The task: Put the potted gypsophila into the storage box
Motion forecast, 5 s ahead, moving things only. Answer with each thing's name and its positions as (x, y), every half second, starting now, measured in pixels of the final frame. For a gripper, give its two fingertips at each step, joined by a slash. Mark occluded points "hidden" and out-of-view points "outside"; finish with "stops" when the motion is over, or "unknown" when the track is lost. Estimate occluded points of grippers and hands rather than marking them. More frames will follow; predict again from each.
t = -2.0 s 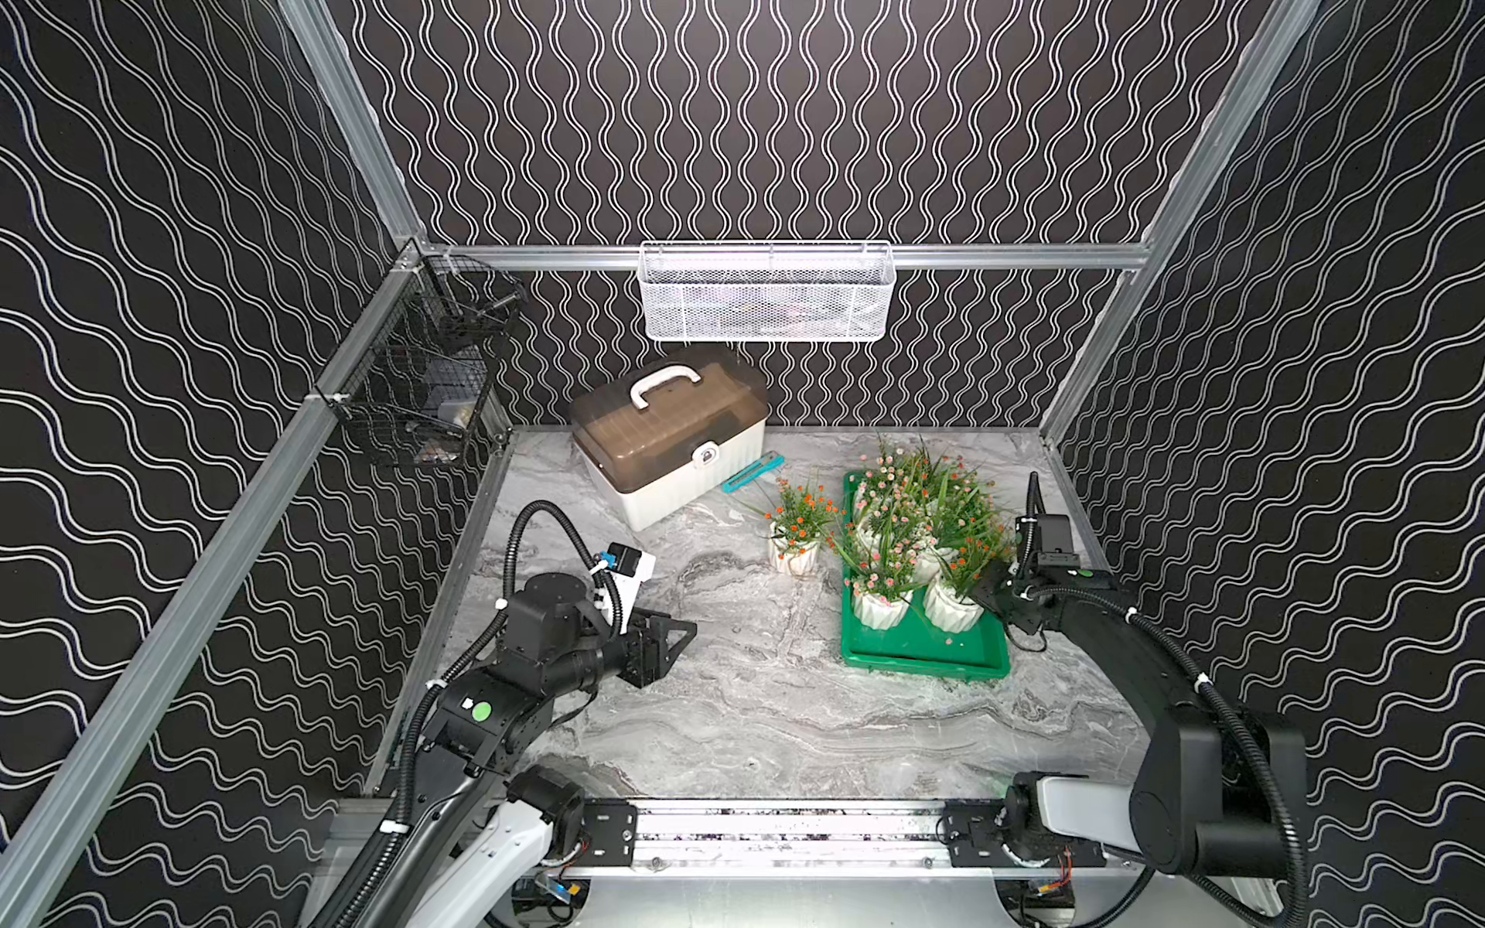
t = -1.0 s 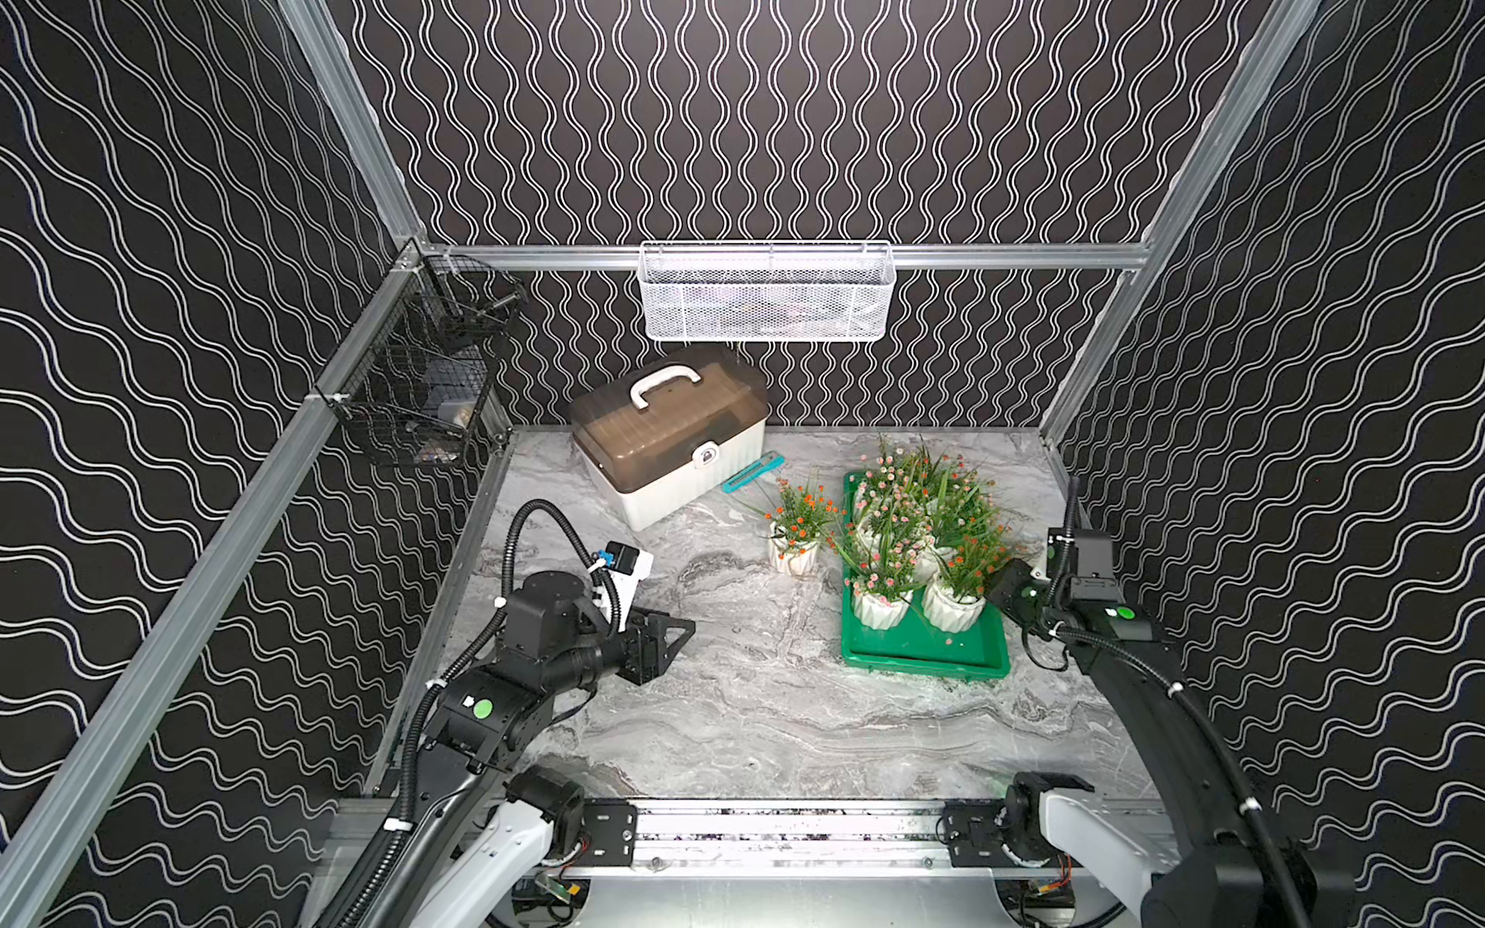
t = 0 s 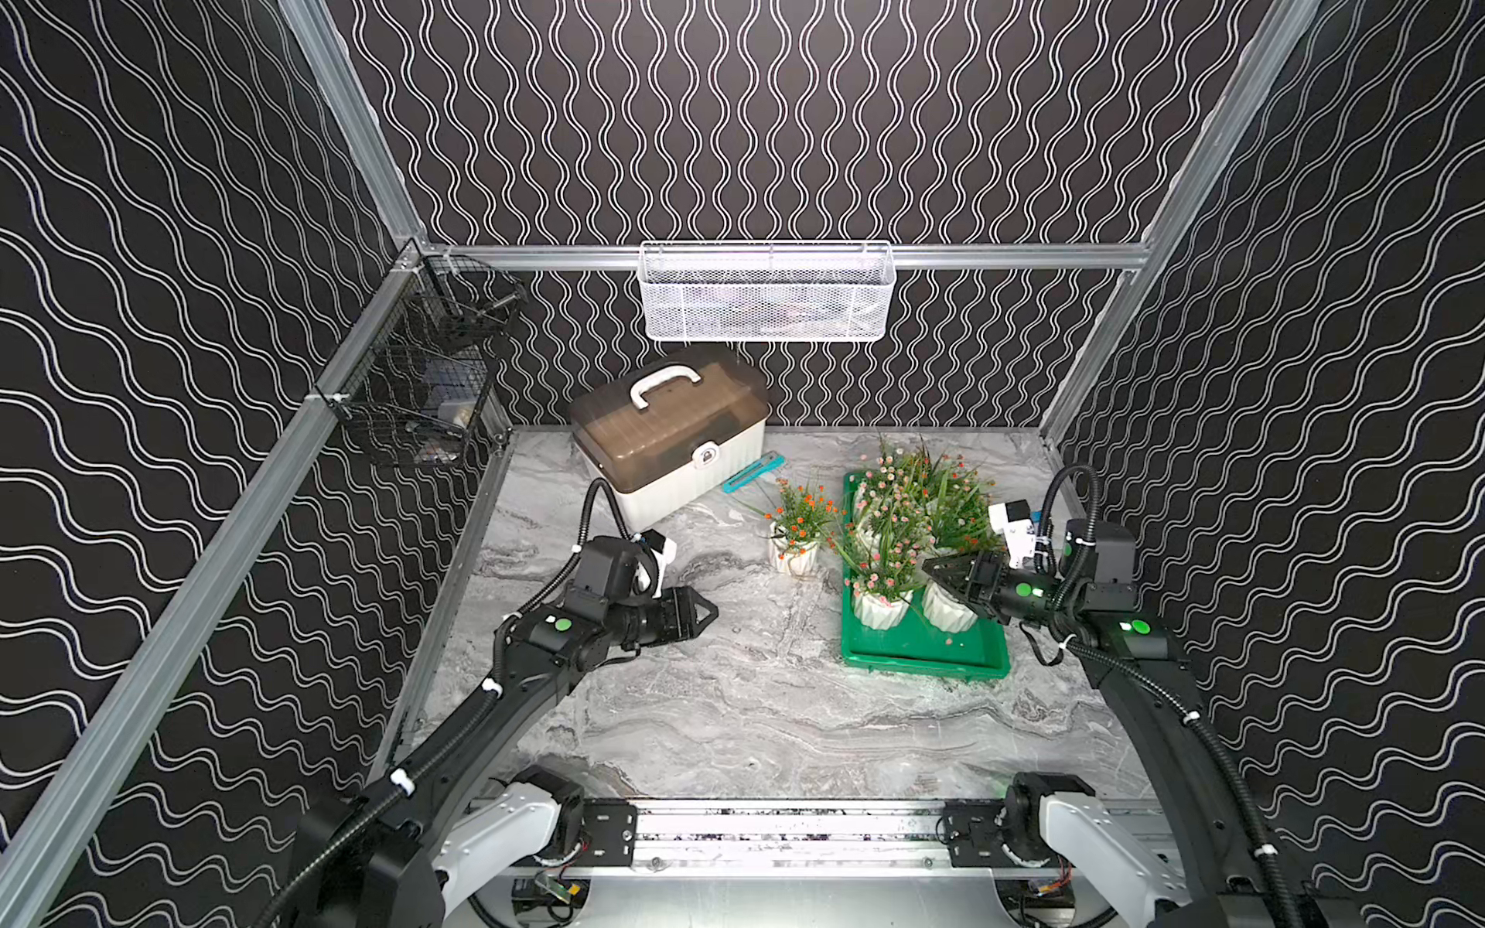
orange-flowered plant in white pot: (796, 531) (796, 531) (796, 531) (796, 531) (796, 531) (796, 531) (796, 531) (796, 531) (798, 536) (817, 552) (837, 569)
robot's left gripper: (694, 616)/(716, 611) (703, 583)/(726, 575) (648, 575)/(677, 573) (638, 607)/(660, 597) (641, 601)/(662, 593) (641, 601)/(662, 593) (640, 601)/(661, 594) (640, 601)/(660, 594) (640, 603)/(661, 596) (647, 607)/(670, 602) (650, 609)/(673, 604)
robot's right gripper: (925, 565)/(933, 572) (904, 567)/(915, 574) (796, 582)/(810, 580) (739, 559)/(754, 553) (750, 537)/(765, 531) (769, 535)/(783, 529) (771, 541)/(781, 537) (770, 540)/(774, 539) (766, 537)/(770, 536) (766, 545)/(769, 543) (819, 565)/(822, 563)

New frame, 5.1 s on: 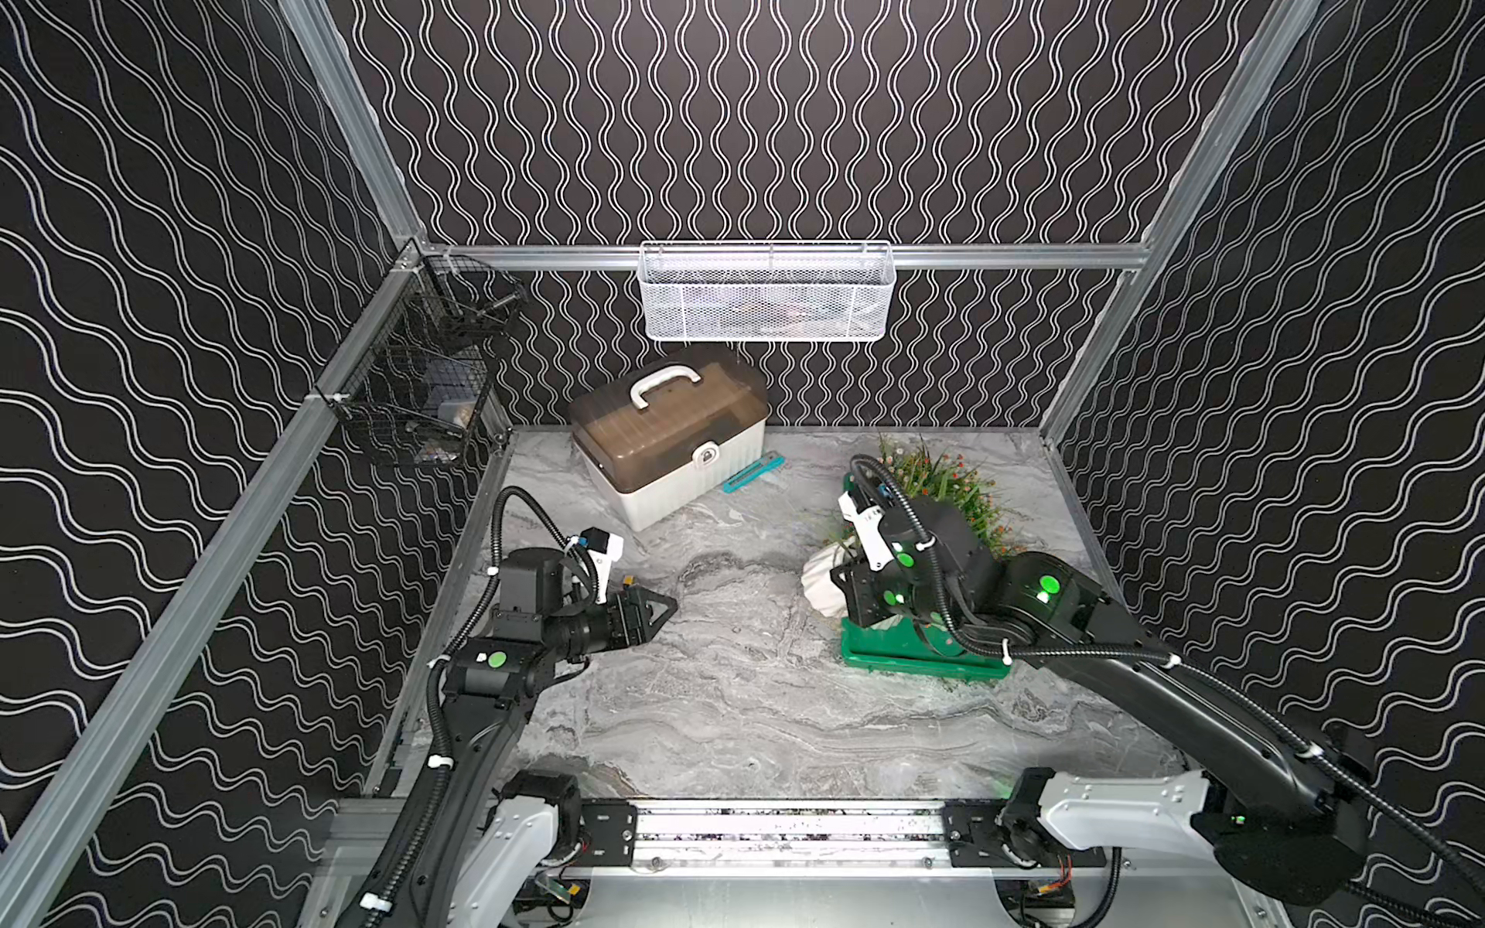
orange-flowered plant in white pot: (842, 573) (901, 599) (961, 624) (972, 645) (974, 657) (958, 643) (951, 635) (945, 632) (939, 631) stops
robot's left gripper: (652, 609)/(675, 605) (669, 615)/(689, 613) (674, 615)/(693, 614) (680, 617)/(698, 616) (701, 626)/(715, 631) stops
robot's right gripper: (833, 573)/(837, 571) (890, 595)/(894, 594) (936, 616)/(941, 615) (945, 624)/(950, 623) (946, 622)/(951, 622) (929, 611)/(933, 611) (921, 606)/(925, 606) (915, 606)/(919, 606) (911, 610)/(915, 610) stops

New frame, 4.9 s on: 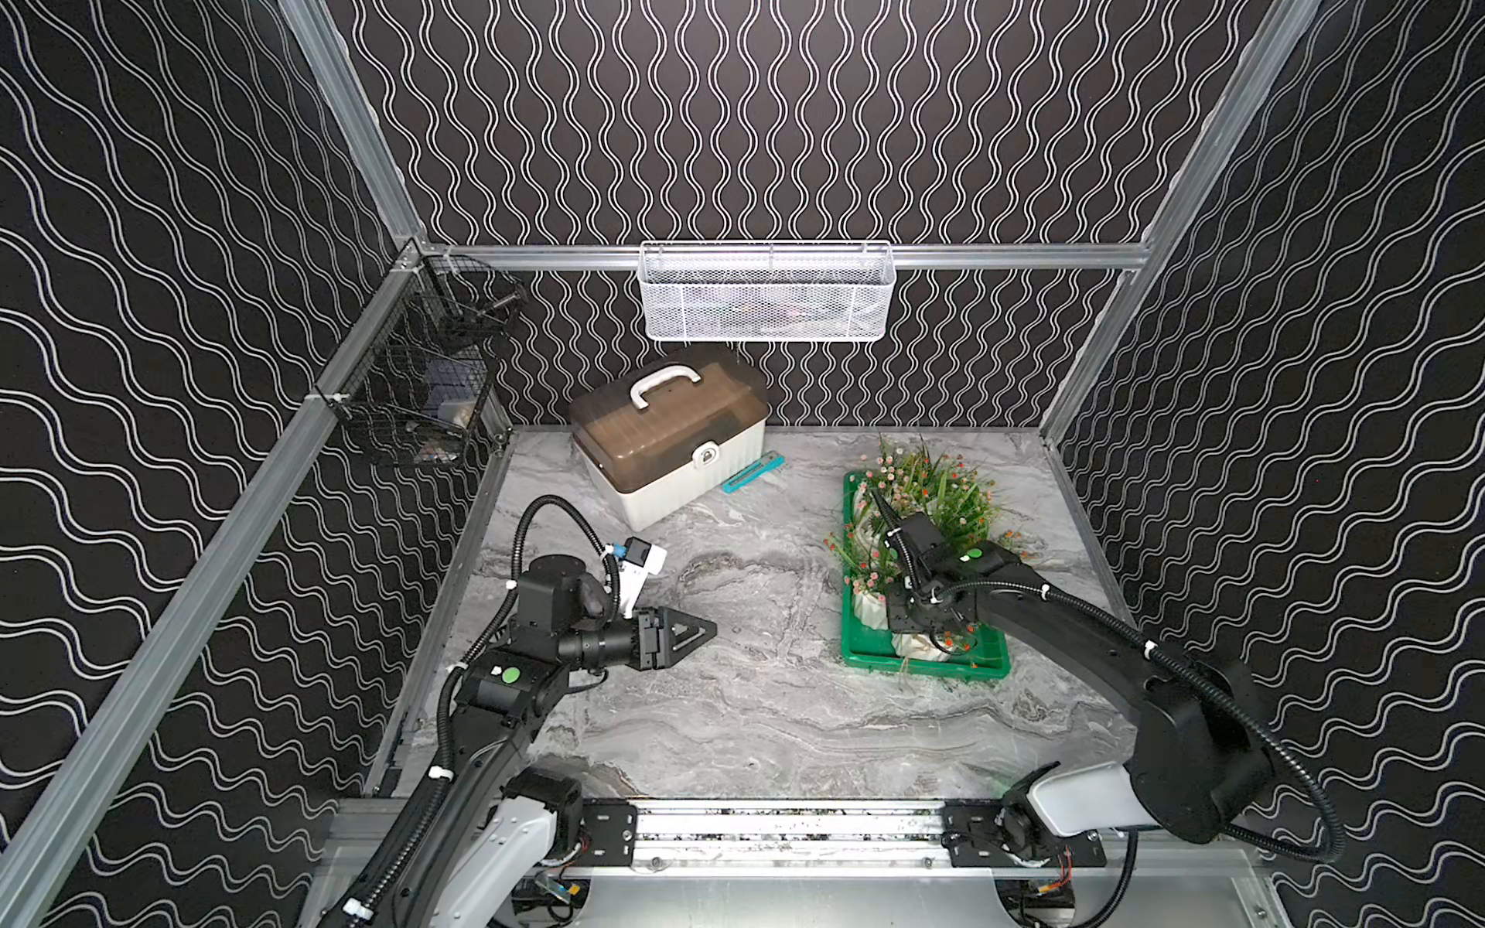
robot's left gripper: (698, 626)/(714, 629) (698, 626)/(714, 629) (693, 624)/(712, 626) (667, 610)/(706, 611) (617, 580)/(663, 569) (582, 565)/(641, 562) (572, 570)/(628, 570) (587, 554)/(640, 556) stops
robot's right gripper: (905, 618)/(910, 617) (902, 603)/(918, 602) (903, 577)/(937, 577) (873, 551)/(927, 541) (886, 514)/(941, 512) (928, 493)/(981, 502) (941, 500)/(994, 509) (962, 501)/(1020, 511) (1035, 539)/(1090, 567) (1011, 558)/(1061, 584) (981, 547)/(1033, 565)

